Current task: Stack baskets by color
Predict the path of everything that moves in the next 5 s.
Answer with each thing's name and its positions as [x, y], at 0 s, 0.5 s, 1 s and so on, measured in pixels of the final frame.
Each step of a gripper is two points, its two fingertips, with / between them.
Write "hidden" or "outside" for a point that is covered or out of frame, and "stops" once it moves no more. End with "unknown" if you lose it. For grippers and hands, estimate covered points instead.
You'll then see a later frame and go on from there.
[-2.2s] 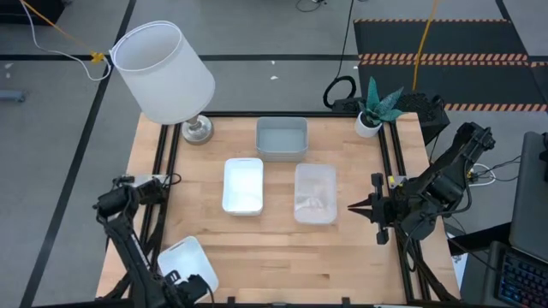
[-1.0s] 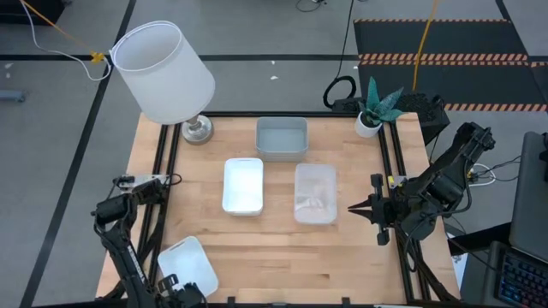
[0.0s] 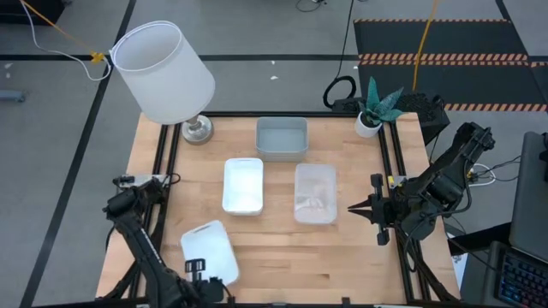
white plastic basket: [210, 255] [232, 245] [247, 227] [253, 198] [256, 176] [245, 180] [242, 183] [239, 183] [238, 181] [242, 182] [245, 183]
robot's left gripper: [206, 295]/[206, 295] [207, 281]/[207, 281] [234, 258]/[234, 259] [242, 225]/[242, 225] [233, 205]/[233, 205] [225, 208]/[224, 208] [226, 210]/[226, 211] [225, 211]/[225, 211] [226, 210]/[226, 210] [233, 211]/[232, 212] [231, 212]/[231, 212]

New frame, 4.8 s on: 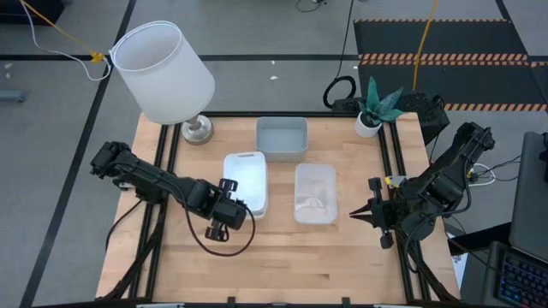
white plastic basket: [245, 183] [244, 184] [245, 186] [245, 187] [246, 188] [246, 188] [246, 188] [249, 189] [252, 189] [256, 190] [257, 191]
robot's left gripper: [233, 211]/[233, 211] [229, 211]/[229, 212] [229, 209]/[229, 212] [234, 207]/[233, 219] [240, 209]/[240, 211] [239, 191]/[239, 192] [221, 180]/[221, 180] [230, 178]/[230, 179] [231, 189]/[231, 190] [235, 203]/[235, 203] [231, 199]/[231, 199]
robot's right gripper: [350, 216]/[350, 215] [350, 216]/[350, 215] [350, 216]/[350, 215] [350, 216]/[350, 215] [350, 216]/[350, 215] [341, 203]/[341, 202] [339, 191]/[340, 190] [335, 180]/[336, 179] [335, 176]/[335, 175] [335, 174]/[335, 173] [339, 172]/[339, 171]

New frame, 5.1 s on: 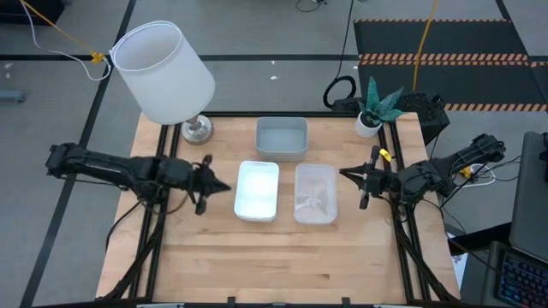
robot's left gripper: [231, 191]/[231, 192] [236, 171]/[236, 172] [235, 175]/[235, 175] [235, 178]/[235, 178] [234, 183]/[234, 183] [232, 182]/[232, 182] [226, 183]/[226, 183] [226, 180]/[226, 180] stops
robot's right gripper: [340, 171]/[340, 170] [345, 173]/[345, 172] [339, 183]/[339, 182] [336, 188]/[336, 187] [336, 193]/[336, 192] [337, 192]/[337, 191] [341, 190]/[341, 189] [345, 184]/[345, 183] stops

